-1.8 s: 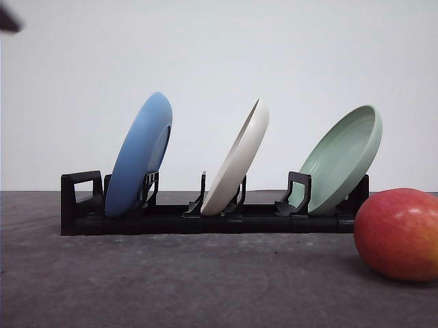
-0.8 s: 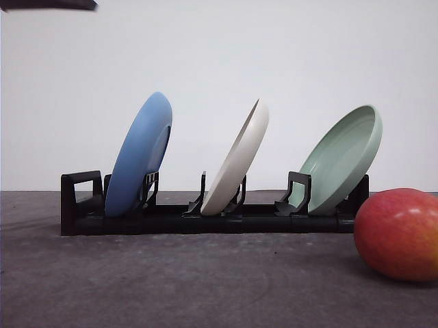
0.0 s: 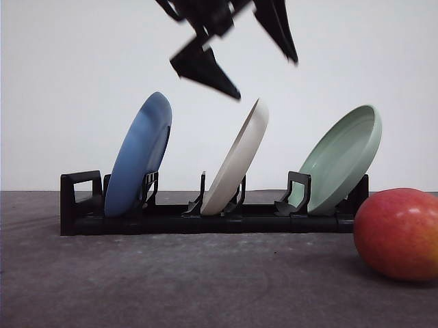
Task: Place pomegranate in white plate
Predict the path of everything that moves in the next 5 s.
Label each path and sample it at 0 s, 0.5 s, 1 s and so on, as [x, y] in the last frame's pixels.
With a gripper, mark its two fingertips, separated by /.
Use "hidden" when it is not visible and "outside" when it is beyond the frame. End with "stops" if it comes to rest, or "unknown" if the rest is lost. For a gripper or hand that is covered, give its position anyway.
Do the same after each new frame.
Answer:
white plate: [237, 158] [236, 160] [236, 145] [206, 62] [182, 128] [159, 218] [143, 279] stops
red pomegranate: [403, 234] [403, 234] [403, 234] [403, 234] [403, 234] [403, 234] [403, 234] [403, 234] [403, 234] [387, 212] [251, 202]
robot's left gripper: [260, 95]/[298, 67] [284, 135]/[285, 135] [280, 112]/[280, 112] outside [205, 108]/[205, 108] [193, 274]/[193, 274] [187, 256]/[216, 319] [112, 58]/[149, 31] outside outside outside
robot's right gripper: outside outside outside outside outside outside outside [382, 56]/[437, 109] [367, 204]/[425, 218] [381, 266]/[414, 271] [203, 167]/[237, 182]

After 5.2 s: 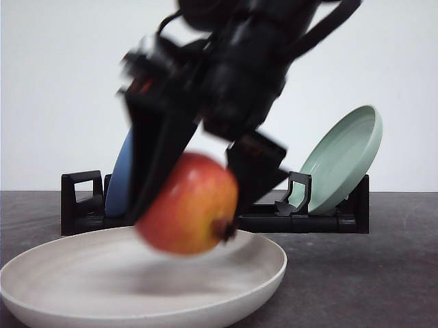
red pomegranate: [186, 204] [177, 241] [173, 241] [165, 240] [168, 241] stops
robot's right gripper: [144, 223]/[186, 234] [112, 275]/[184, 281] [158, 171]/[229, 192] outside outside outside outside outside outside outside outside

